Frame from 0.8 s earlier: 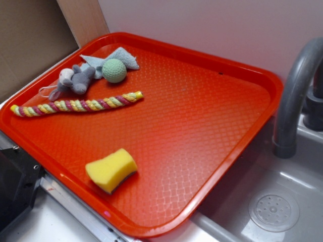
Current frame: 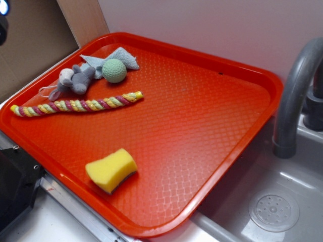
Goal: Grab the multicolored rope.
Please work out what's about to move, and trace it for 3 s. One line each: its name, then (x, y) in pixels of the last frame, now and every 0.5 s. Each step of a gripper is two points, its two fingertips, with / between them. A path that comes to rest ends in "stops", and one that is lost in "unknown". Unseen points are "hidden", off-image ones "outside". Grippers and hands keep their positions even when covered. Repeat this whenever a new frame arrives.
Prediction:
multicolored twisted rope: (77, 105) (77, 105) (77, 105) (77, 105) (77, 106) (72, 103) (49, 73)
robot's right gripper: (8, 5)/(11, 25) (51, 28)/(49, 53) (76, 54)/(74, 80) (95, 86)/(92, 110) (102, 99)/(99, 116) (96, 101)/(95, 112) (59, 41)/(67, 48)

